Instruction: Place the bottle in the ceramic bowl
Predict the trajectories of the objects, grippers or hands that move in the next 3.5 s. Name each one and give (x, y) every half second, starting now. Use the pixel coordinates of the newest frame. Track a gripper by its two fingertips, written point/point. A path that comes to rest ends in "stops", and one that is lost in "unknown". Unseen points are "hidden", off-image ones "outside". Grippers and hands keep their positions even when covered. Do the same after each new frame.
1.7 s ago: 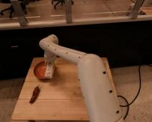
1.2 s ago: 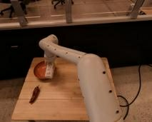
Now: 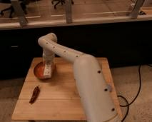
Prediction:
small bottle with white label: (48, 70) (47, 70) (46, 70) (45, 70) (46, 71) (46, 73) stops
robot's right gripper: (50, 66)/(49, 66) (48, 66)/(47, 66) (48, 67)/(45, 67) (53, 67)/(41, 67) (54, 66)/(40, 66) (54, 66)/(40, 66) (55, 66)/(40, 66) (57, 66)/(42, 64)

